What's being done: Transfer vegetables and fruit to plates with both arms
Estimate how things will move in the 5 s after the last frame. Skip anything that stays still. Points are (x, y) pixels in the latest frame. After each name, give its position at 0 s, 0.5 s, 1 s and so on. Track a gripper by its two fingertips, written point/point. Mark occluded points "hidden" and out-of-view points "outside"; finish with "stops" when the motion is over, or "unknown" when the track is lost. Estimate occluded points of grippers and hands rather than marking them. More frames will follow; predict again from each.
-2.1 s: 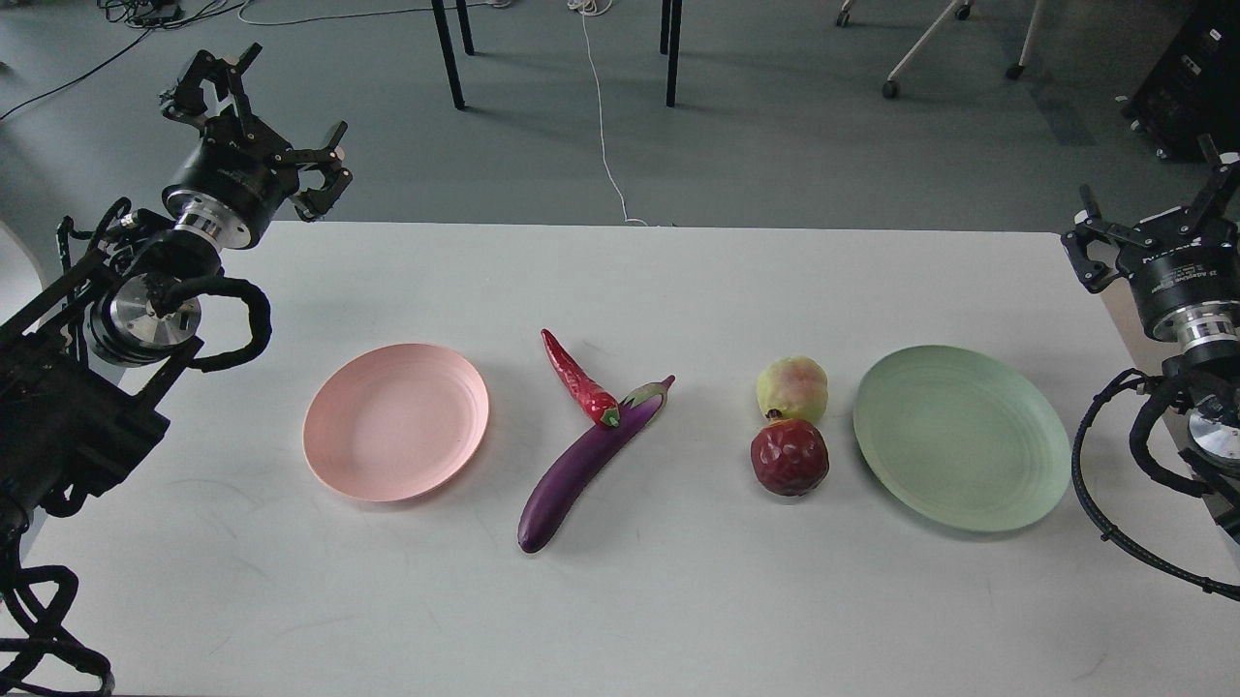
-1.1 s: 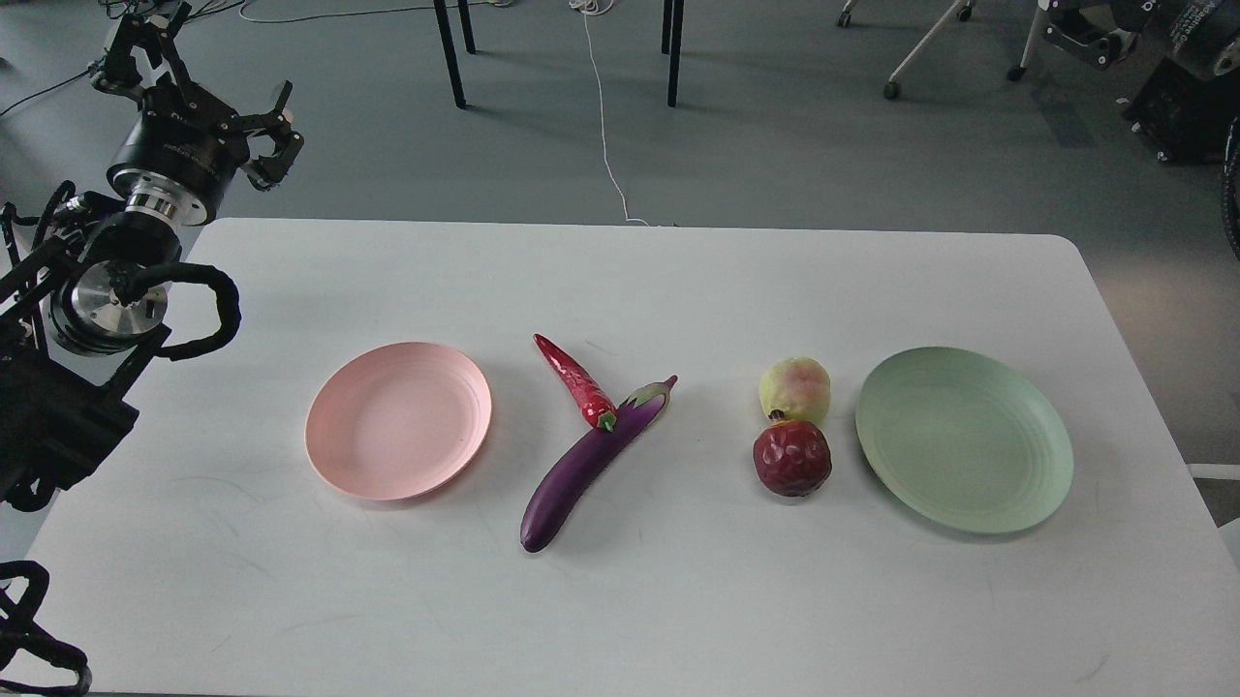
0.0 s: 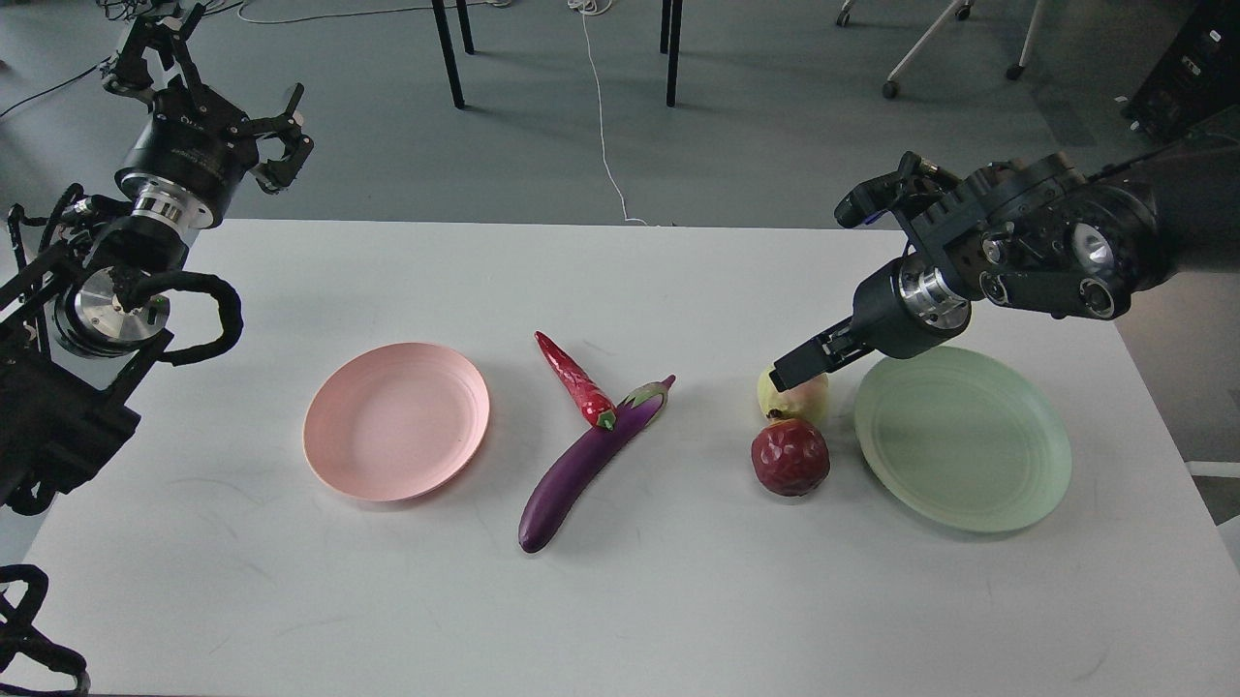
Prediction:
yellow-pink peach: (792, 391) (791, 391) (789, 391) (840, 367) (914, 348) (977, 401) (969, 409) stops
dark red pomegranate: (789, 457) (789, 457) (789, 457) (788, 453) (787, 450) (789, 456) (790, 459) (790, 459) (790, 475) (789, 513) (789, 519)
robot's left gripper: (202, 12)/(297, 83) (202, 17)/(295, 87) (201, 25)/(294, 94) (191, 22)/(285, 92) (185, 18)/(280, 89) (184, 19)/(279, 89) (188, 33)/(282, 101) (176, 30)/(271, 99) (150, 38)/(247, 105) (137, 37)/(236, 105) (130, 41)/(229, 108)
robot's right gripper: (778, 382)/(839, 355) (771, 389)/(829, 361) (762, 403)/(817, 376) (770, 403)/(806, 385) (899, 358)/(942, 339) (947, 411)/(1009, 389) (908, 364)/(969, 338) (770, 424)/(821, 385) (752, 465)/(802, 426) (753, 483)/(801, 440) (751, 521)/(800, 477)

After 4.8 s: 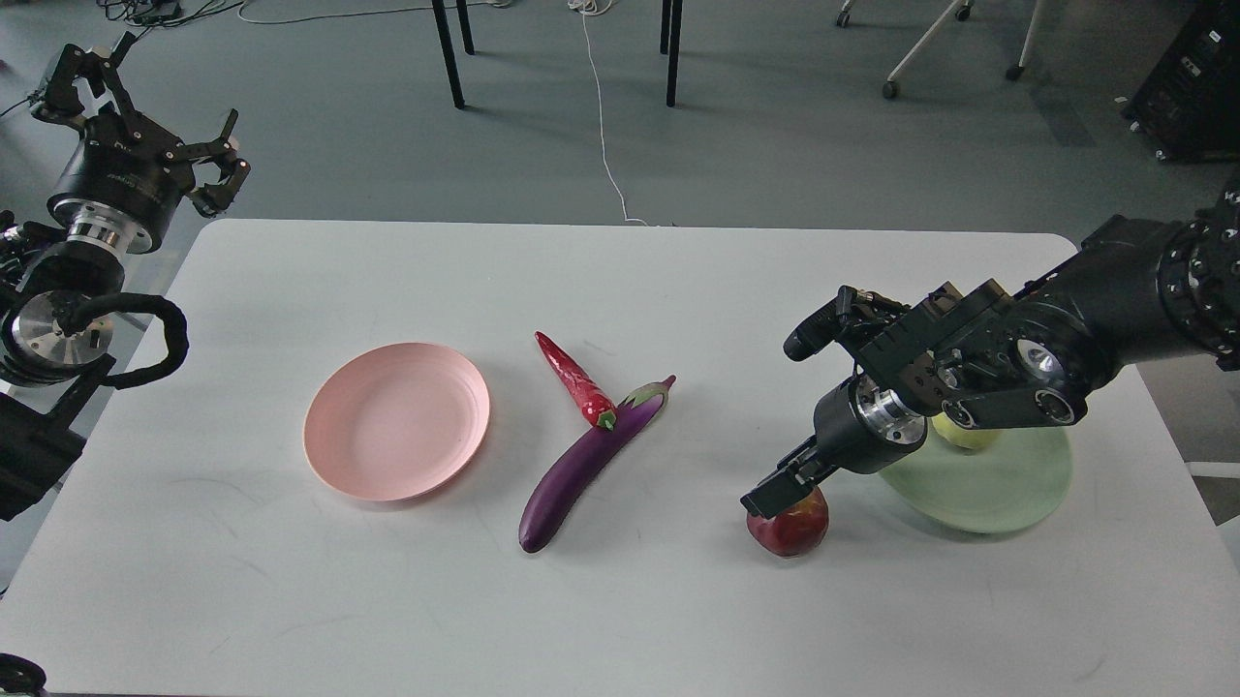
dark red pomegranate: (789, 519) (790, 519) (847, 505) (938, 481) (960, 471) stops
robot's left gripper: (132, 40)/(230, 108) (118, 44)/(217, 111) (109, 41)/(210, 108) (112, 41)/(213, 107) (119, 41)/(219, 108) (128, 32)/(227, 102) (170, 11)/(244, 99) (403, 79)/(398, 145) (591, 261)/(538, 250) (632, 400)/(592, 354) (627, 458)/(599, 401)
robot's right gripper: (750, 508)/(798, 465) (765, 536)/(798, 505) (794, 473)/(819, 449) (931, 481)/(965, 453) (940, 498)/(992, 459) (915, 385)/(975, 358) (792, 199)/(843, 214) outside/(869, 85) (1158, 109)/(1060, 176) (1170, 127)/(1069, 195) (1154, 122)/(1052, 190)

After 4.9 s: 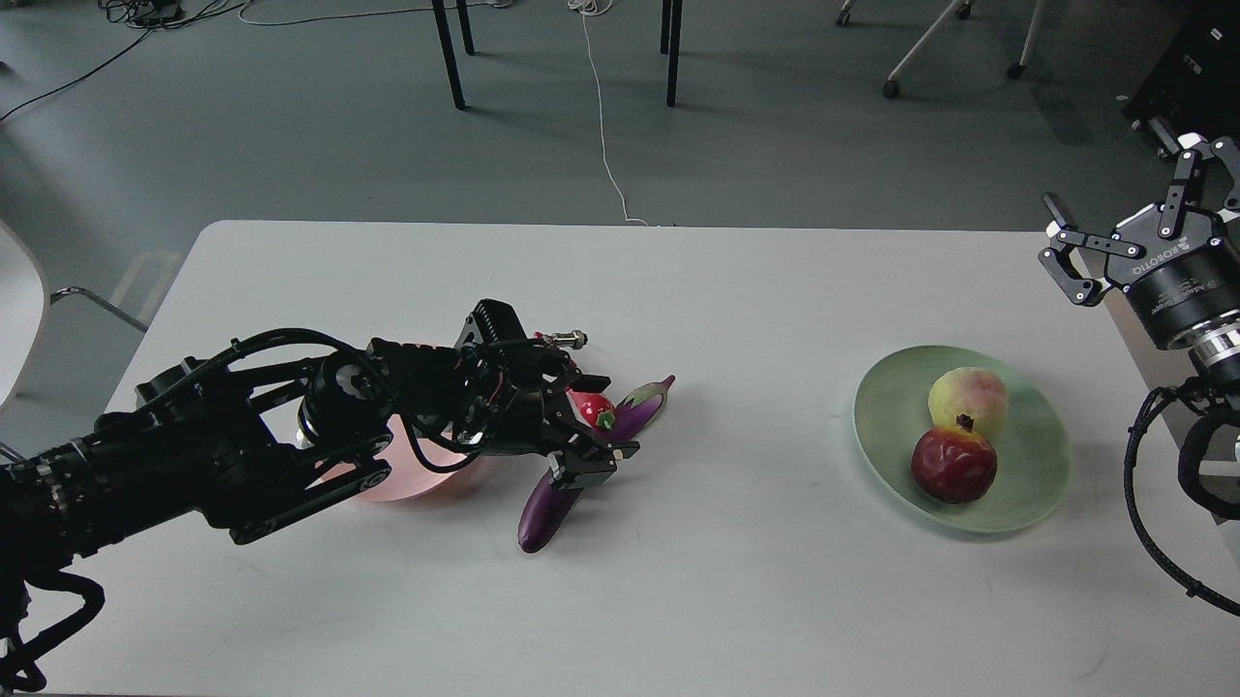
red chili pepper: (575, 385) (577, 381) (564, 364) (565, 362) (566, 363) (566, 365) (566, 365) (575, 370) (585, 361) (488, 349) (391, 385)
robot's left gripper: (630, 456)/(602, 399) (608, 444)/(583, 396) (616, 433)/(594, 391) (603, 397)/(571, 357) (626, 373)/(578, 350) (606, 367)/(549, 349) (606, 390)/(550, 372) (591, 403)/(556, 392) (584, 398)/(573, 394) (520, 333)/(509, 328) (379, 415)/(349, 408)

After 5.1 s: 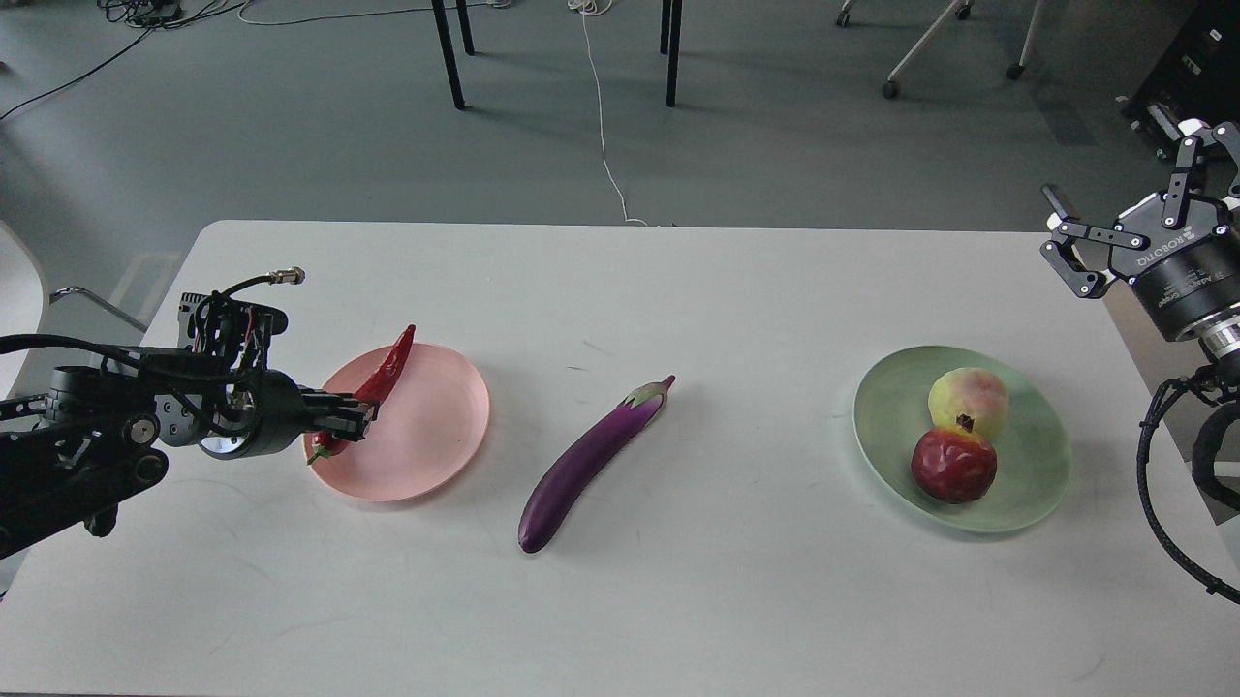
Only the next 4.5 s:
purple eggplant: (589, 461) (589, 461) (589, 461) (587, 461) (554, 403) (520, 344) (396, 416) stops
robot's left gripper: (382, 422)/(337, 413) (404, 381)/(346, 366) (610, 418)/(565, 378) (606, 471)/(566, 427) (577, 477)/(569, 468) (551, 369)/(539, 359) (395, 442)/(379, 432) (422, 443)/(364, 409) (390, 229)/(335, 255) outside/(358, 82)
robot's right gripper: (1152, 108)/(1051, 181) (1160, 105)/(1058, 180) (1174, 105)/(1071, 180) (1176, 103)/(1072, 178) (1177, 102)/(1072, 177) (1178, 102)/(1074, 178) (1168, 107)/(1065, 182) (1180, 100)/(1076, 176) (1236, 55)/(1117, 133) outside/(1191, 97)

